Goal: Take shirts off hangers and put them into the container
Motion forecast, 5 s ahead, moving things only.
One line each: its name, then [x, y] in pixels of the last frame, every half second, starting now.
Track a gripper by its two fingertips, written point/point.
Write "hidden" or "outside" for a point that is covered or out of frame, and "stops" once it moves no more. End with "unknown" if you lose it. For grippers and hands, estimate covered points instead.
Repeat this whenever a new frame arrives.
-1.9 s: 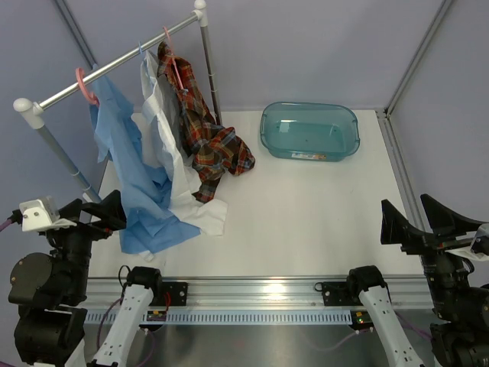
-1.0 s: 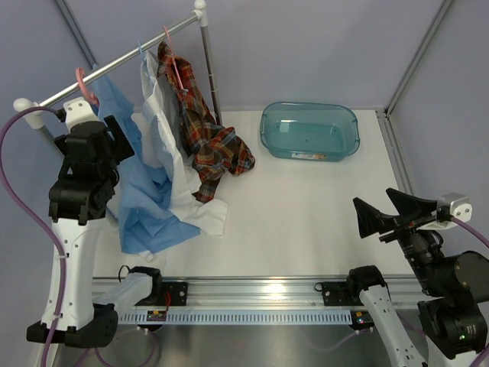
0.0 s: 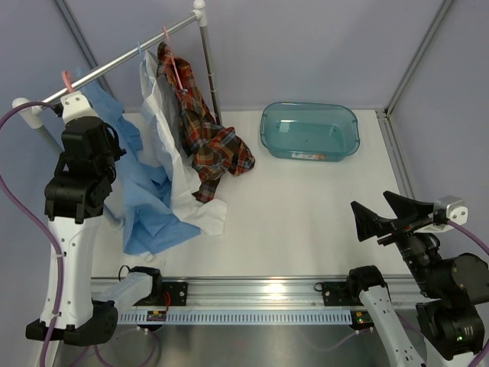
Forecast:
blue shirt: [141, 185] [143, 186] [146, 187] [159, 192] [170, 195] [164, 193] [162, 192] [190, 196] [219, 203] [248, 210] [262, 214]
thick pink hanger: [92, 117] [107, 123] [122, 129] [154, 144] [175, 154] [162, 155] [156, 163] [198, 170] [247, 169] [296, 168] [320, 169]
white shirt: [175, 157] [178, 157] [181, 157] [193, 151] [205, 144] [205, 144] [202, 146] [199, 142] [196, 138] [193, 133] [192, 131]
robot's left gripper: [105, 140]/[106, 140] [106, 138]/[108, 138] [119, 158]/[121, 157] [146, 174]/[148, 174] [171, 183]/[172, 183] [147, 178]/[148, 178] [132, 195]/[134, 195] [162, 181]/[163, 182] [226, 167]/[226, 169] [288, 163]/[289, 165] [302, 169]/[303, 170]
robot's right gripper: [354, 200]/[385, 190] [354, 200]/[384, 190] [351, 202]/[381, 190] [350, 202]/[380, 191] [347, 202]/[376, 191] [344, 197]/[372, 187] [342, 196]/[370, 185] [345, 191]/[374, 179] [339, 172]/[367, 162] [337, 146]/[367, 134] [322, 133]/[344, 128]

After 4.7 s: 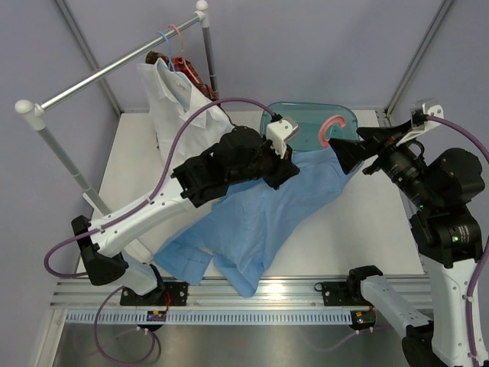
blue shirt: [261, 213] [263, 215] [264, 217] [264, 217] [264, 217] [270, 218] [283, 218] [290, 221] [290, 225] stops
thick pink hanger: [319, 167] [321, 170] [323, 172] [323, 173] [324, 172] [329, 171] [334, 172] [331, 178] [322, 186] [317, 187] [316, 188]
white shirt: [191, 131] [193, 132] [194, 133] [195, 133] [195, 133] [196, 133] [200, 135] stops
robot's left gripper: [297, 168]/[298, 169] [303, 168]/[304, 170] [303, 170]/[305, 172] [292, 154]/[309, 171] [305, 166]/[309, 169] [295, 167]/[295, 167] [262, 187]/[262, 187] [259, 189]/[277, 205] [253, 170]/[275, 193] [286, 193]/[296, 205] [291, 191]/[297, 198]
robot's right gripper: [331, 138]/[357, 127] [315, 132]/[333, 129] [319, 130]/[325, 130] [320, 139]/[326, 138] [322, 138]/[327, 137] [332, 135]/[338, 135] [348, 131]/[354, 132] [354, 130]/[360, 131] [325, 143]/[331, 142] [320, 144]/[325, 142] [317, 147]/[323, 145]

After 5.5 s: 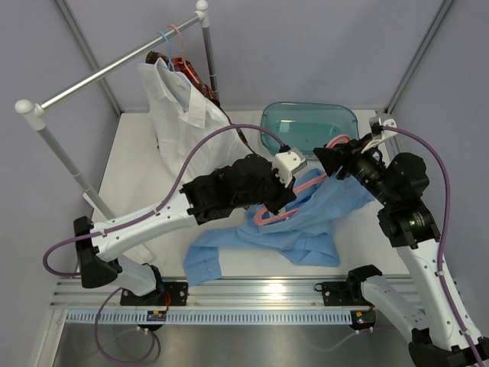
thick pink hanger: [315, 189] [310, 186] [306, 184] [277, 189] [234, 185] [196, 149] [169, 127] [149, 125] [130, 133] [130, 131] [143, 120]
robot's left gripper: [294, 195]/[295, 196] [289, 194]/[290, 195] [288, 194]/[288, 194] [262, 202]/[263, 203] [210, 209]/[211, 209] [175, 188]/[176, 188] [149, 157]/[150, 157] [135, 164]/[135, 164] [127, 172]/[128, 172] [130, 166]/[131, 166] [151, 147]/[152, 147]
robot's right gripper: [316, 148]/[325, 145] [328, 169]/[354, 167] [318, 177]/[331, 178] [341, 172]/[341, 172] [360, 172]/[360, 172] [339, 176]/[363, 185] [333, 175]/[359, 184] [330, 177]/[356, 185] [329, 177]/[355, 185] [327, 177]/[352, 185] [325, 177]/[350, 184]

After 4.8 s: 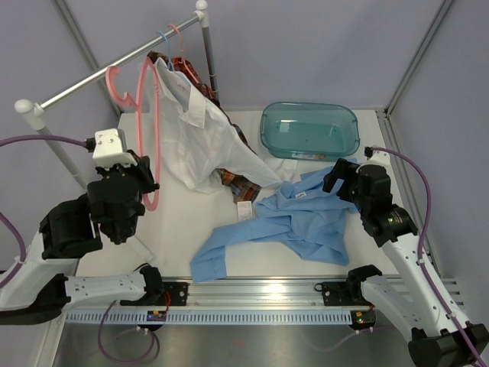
blue shirt: [293, 222] [293, 222] [293, 222] [293, 222] [293, 222] [295, 221] [308, 192] [335, 119] [328, 95] [322, 121] [319, 134]
thick pink hanger: [142, 125] [144, 115] [123, 106] [129, 104] [132, 110] [130, 111] [133, 111] stops
robot's left gripper: [145, 157]/[146, 157] [152, 143]/[153, 142] [134, 135]/[135, 135] [140, 133]/[141, 133] [121, 150]/[155, 138] [135, 156]/[168, 155] [150, 159]/[182, 163] [145, 160]/[177, 164] [143, 160]/[175, 163] stops
robot's right gripper: [326, 177]/[352, 184] [324, 178]/[349, 185] [324, 178]/[349, 185] [322, 179]/[347, 185] [320, 182]/[344, 192] [315, 198]/[335, 211] [330, 201]/[330, 201] [370, 57]/[370, 57] [331, 19]/[331, 19] [313, 97]/[313, 97] [309, 137]/[314, 139]

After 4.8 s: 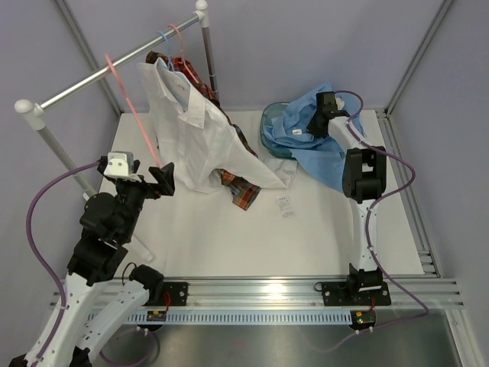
robot's right gripper: [310, 133]/[311, 133] [315, 102]/[334, 114] [370, 125]/[378, 147] [363, 133]/[363, 155] [365, 127]/[363, 147] [364, 131]/[363, 135] [366, 127]/[366, 127] [343, 96]/[343, 96] [284, 131]/[284, 131] [278, 133]/[289, 137] [325, 76]/[346, 85]

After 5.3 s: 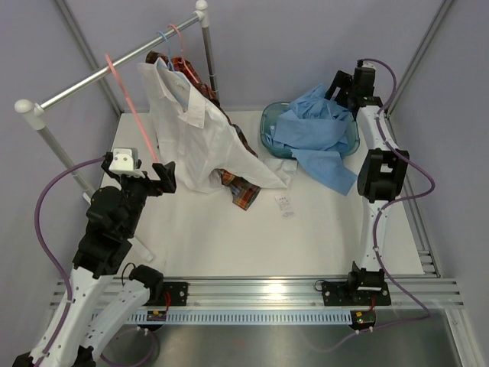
blue shirt: [316, 136] [316, 140] [315, 145] stops
robot's right gripper: [327, 94]/[346, 102] [317, 117]/[317, 117] [301, 133]/[301, 133] [302, 142]/[311, 144] [310, 107]/[321, 109] [296, 129]/[305, 131] [297, 128]/[311, 131] [325, 133]/[349, 142] [341, 181]/[360, 194] [338, 184]/[350, 192] [344, 187]/[344, 187]

